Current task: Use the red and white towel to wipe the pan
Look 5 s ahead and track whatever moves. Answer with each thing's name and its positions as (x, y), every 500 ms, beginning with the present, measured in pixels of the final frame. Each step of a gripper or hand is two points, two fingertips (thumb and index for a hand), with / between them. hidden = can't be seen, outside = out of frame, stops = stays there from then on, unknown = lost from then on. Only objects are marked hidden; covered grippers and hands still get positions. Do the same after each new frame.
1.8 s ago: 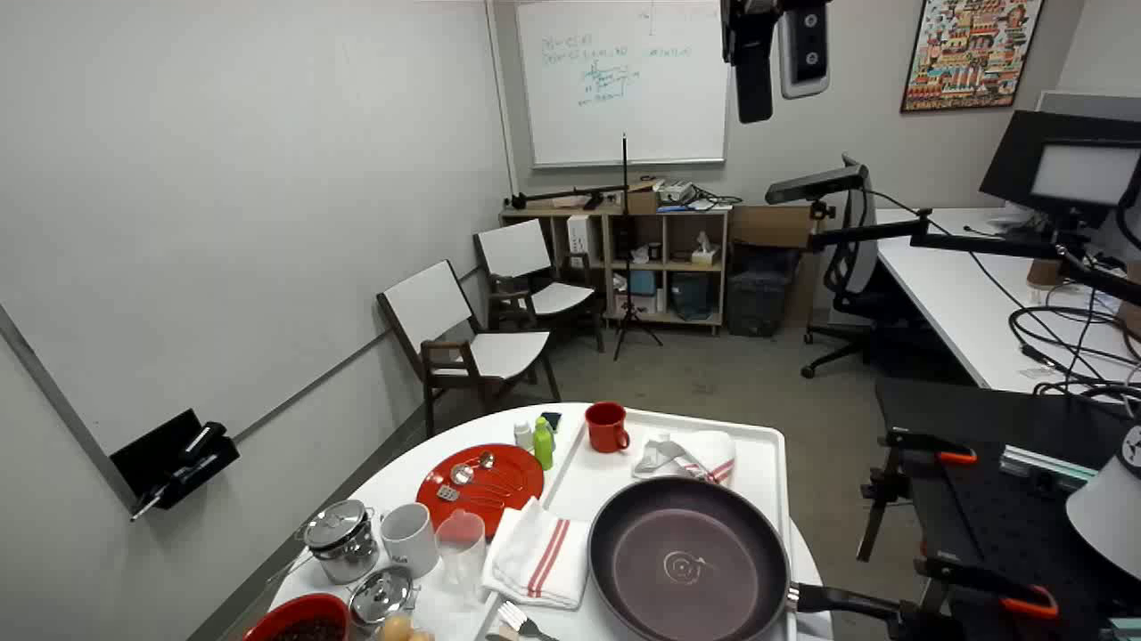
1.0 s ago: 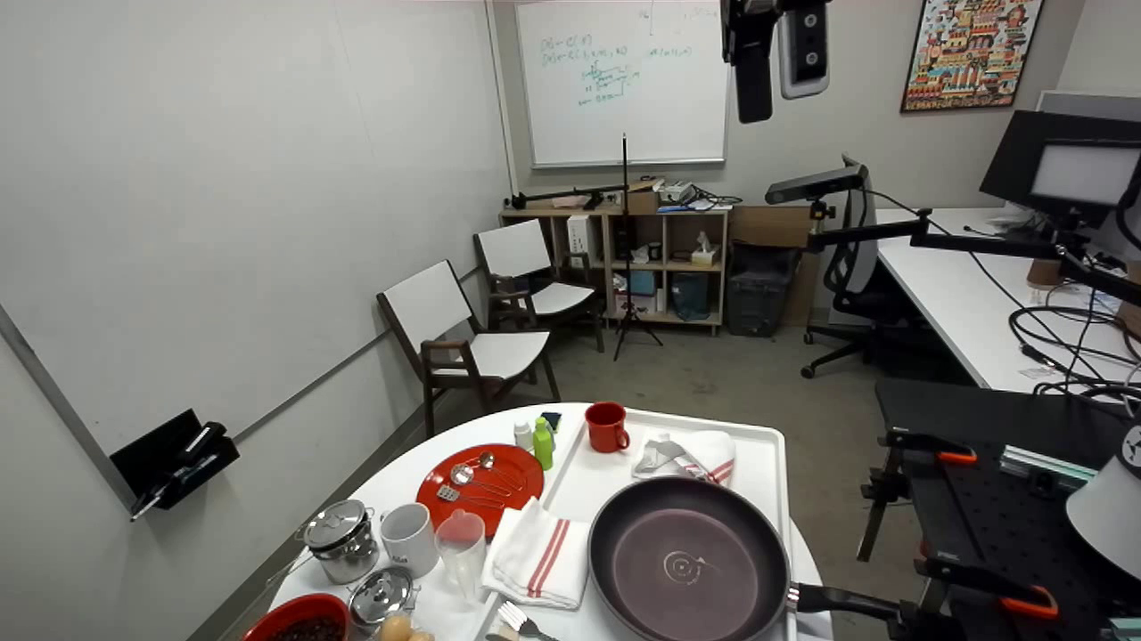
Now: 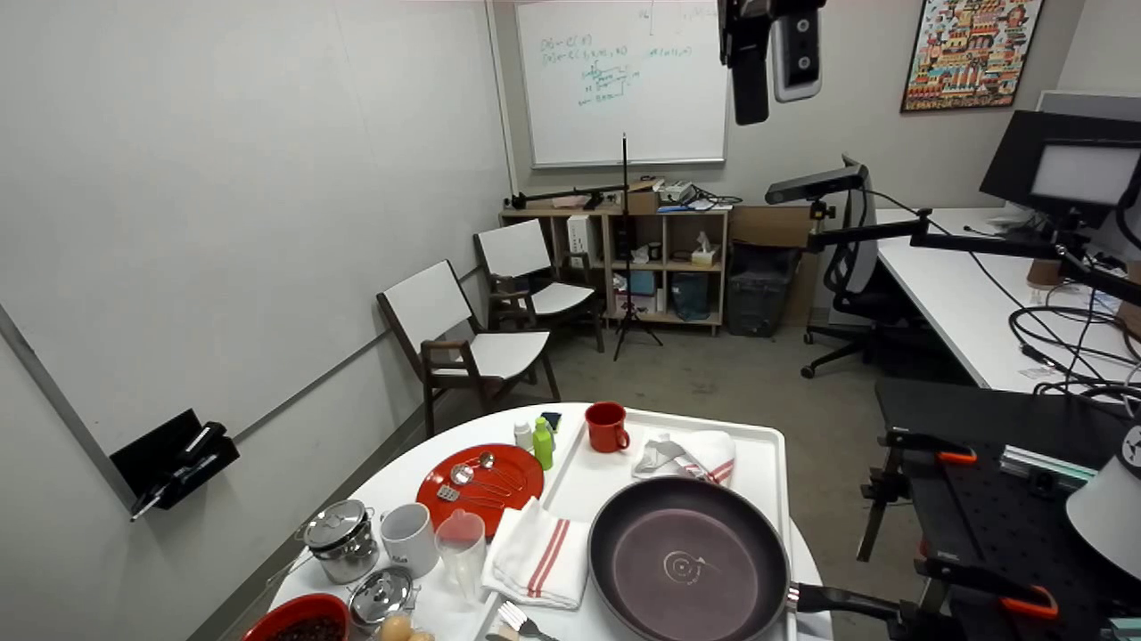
gripper: (749, 124)/(787, 107) (695, 164)/(706, 166) (650, 223)/(638, 239) (633, 277)/(614, 300) (601, 312)/(582, 343) (564, 330)/(545, 363) (552, 358)/(533, 393) (556, 382)/(538, 418) (556, 389)/(538, 426) (556, 389)/(538, 426) (562, 403)/(545, 441)

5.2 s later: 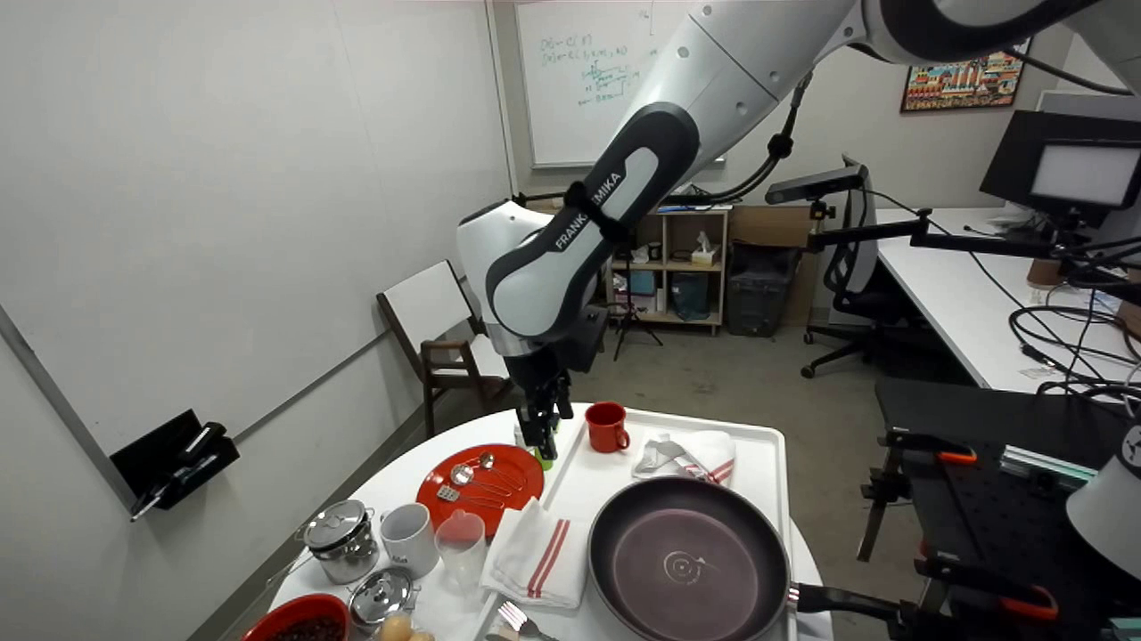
gripper: (567, 416)/(552, 455) (578, 444)/(565, 484) (576, 460)/(566, 501) (555, 479)/(549, 520) (543, 490)/(539, 532) (549, 504)/(546, 546) (541, 505)/(538, 547) (530, 505)/(526, 548) (540, 513)/(537, 555) (543, 520)/(541, 553) (546, 534)/(546, 542)

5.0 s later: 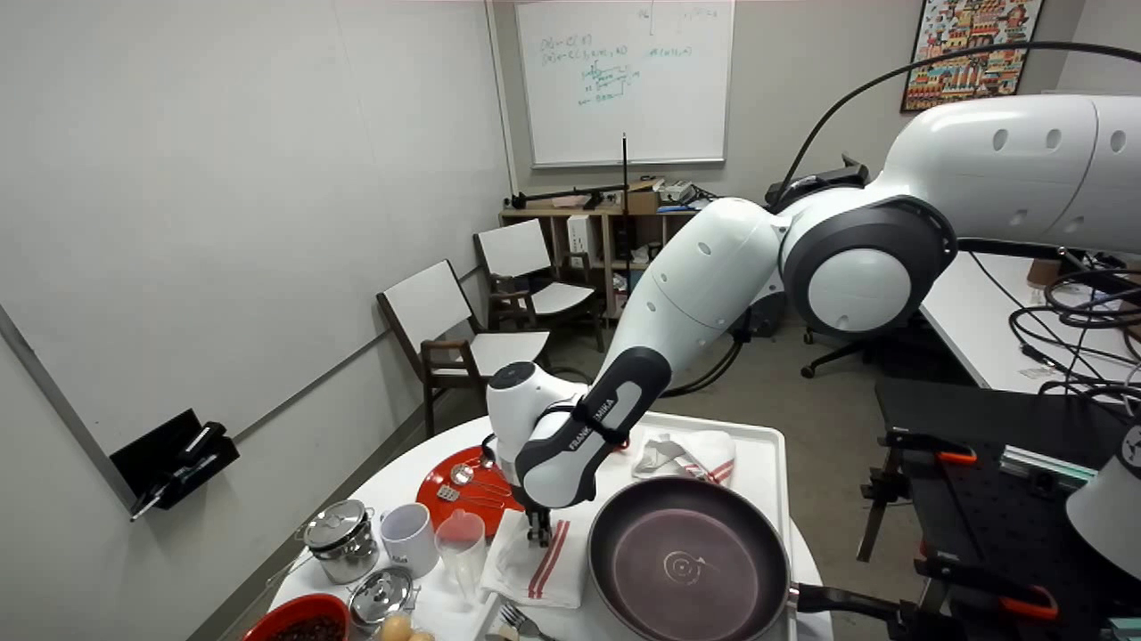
white towel with red stripes: (537, 557) (537, 557) (537, 557) (536, 549) (537, 532) (546, 503) (598, 470) (641, 447) (661, 454) (683, 495) (711, 531)
gripper: (546, 534)/(546, 542) (545, 535)/(545, 536) (530, 521)/(530, 522) (530, 506)/(530, 507) (543, 470)/(543, 472) (582, 431)/(582, 432) (649, 406)/(649, 407) (684, 385)/(685, 387) (699, 403)/(700, 405) (703, 408)/(704, 409) (715, 404)/(716, 405)

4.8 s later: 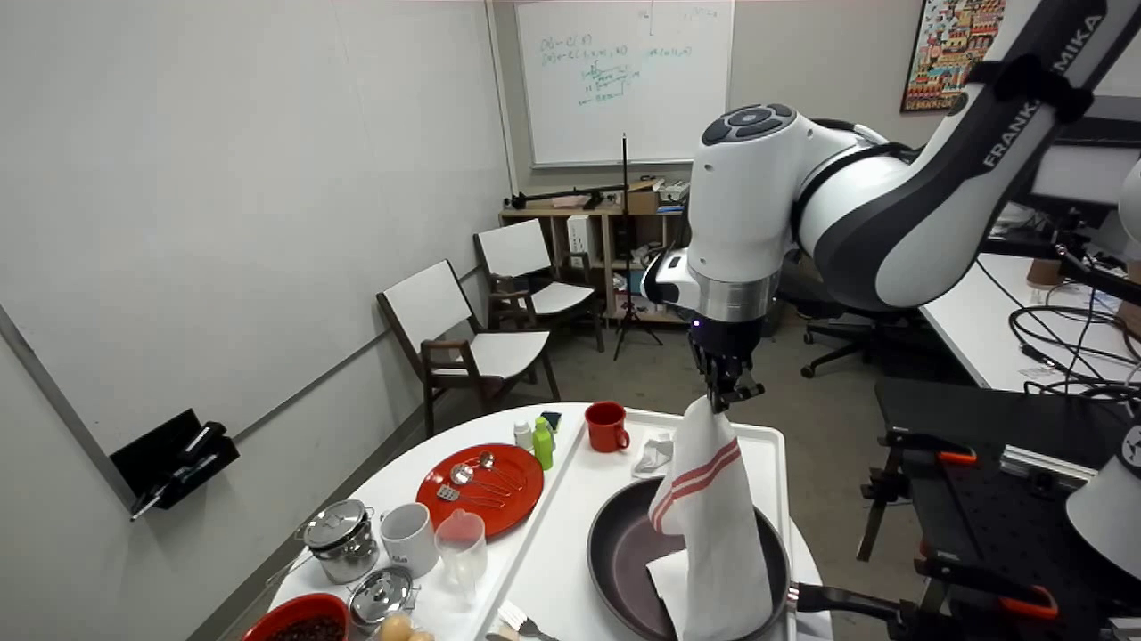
white towel with red stripes: (711, 531) (711, 535) (701, 568) (701, 569) (701, 569) (701, 570) (700, 570) (699, 571) (695, 570) (681, 566) (672, 569)
gripper: (712, 406)/(713, 408) (719, 412)/(719, 413) (702, 442)/(710, 457) (669, 444)/(690, 480) (659, 479)/(684, 520) (657, 492)/(680, 533) (652, 507)/(677, 547) (649, 524)/(669, 556) (654, 537)/(658, 545) (640, 525)/(641, 527) (613, 540)/(614, 542)

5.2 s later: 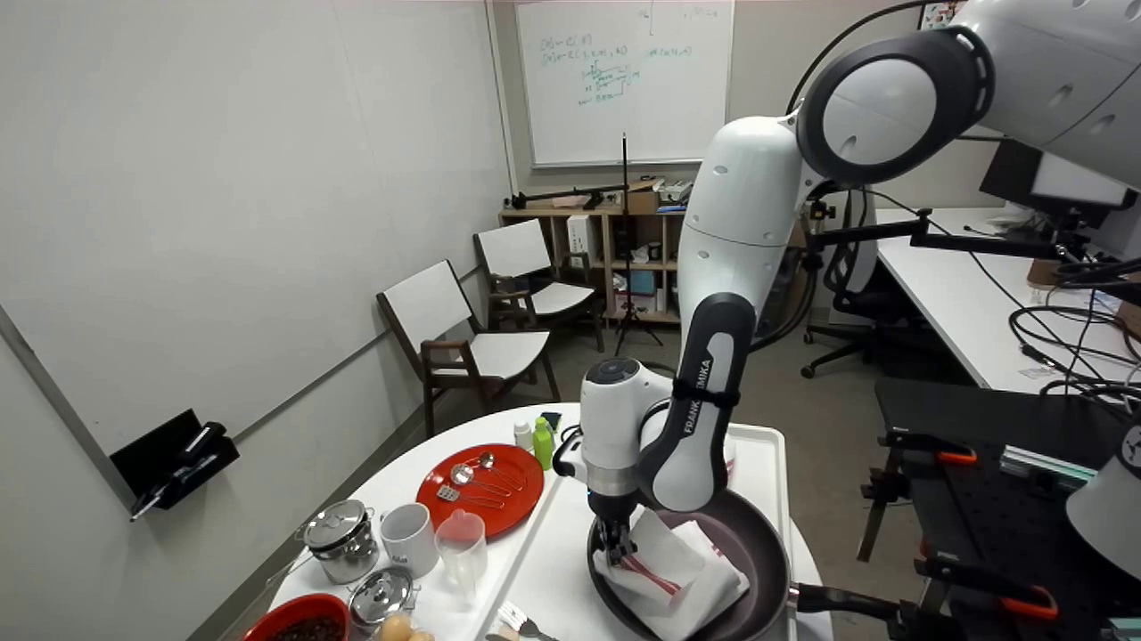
white towel with red stripes: (670, 572) (692, 578) (712, 556) (704, 534) (676, 544) (675, 565) (699, 558) (694, 525) (680, 536) (669, 563) (684, 586)
gripper: (611, 559)/(612, 560) (657, 588)/(658, 590) (691, 563)/(693, 564) (657, 514)/(658, 516) (613, 529)/(613, 530) (635, 589)/(637, 590) (692, 581)/(694, 583) (661, 513)/(662, 514) (625, 522)/(626, 524) (637, 585)/(639, 586) outside

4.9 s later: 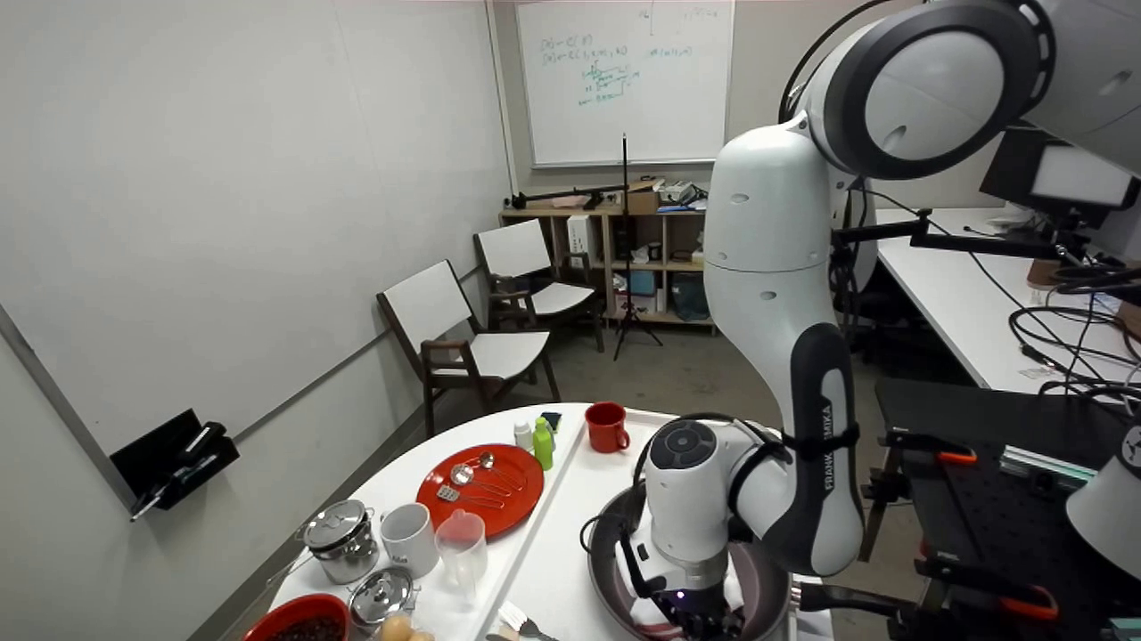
white towel with red stripes: (681, 588) (701, 579) (691, 546) (678, 540) (653, 540) (637, 513) (636, 490) (632, 466) (627, 440) (611, 417) (599, 404)
human hand: outside outside outside outside outside outside outside outside (1130, 96)/(1102, 112) (1111, 104)/(1080, 121) (1095, 110)/(1063, 128)
gripper: outside (733, 626)/(735, 626) (698, 553)/(700, 554) (655, 544)/(656, 546) (612, 528)/(613, 530) (592, 471)/(593, 473) (592, 425)/(593, 427) (598, 372)/(598, 373) (594, 324)/(594, 326) (574, 277)/(573, 278) (548, 271)/(547, 272)

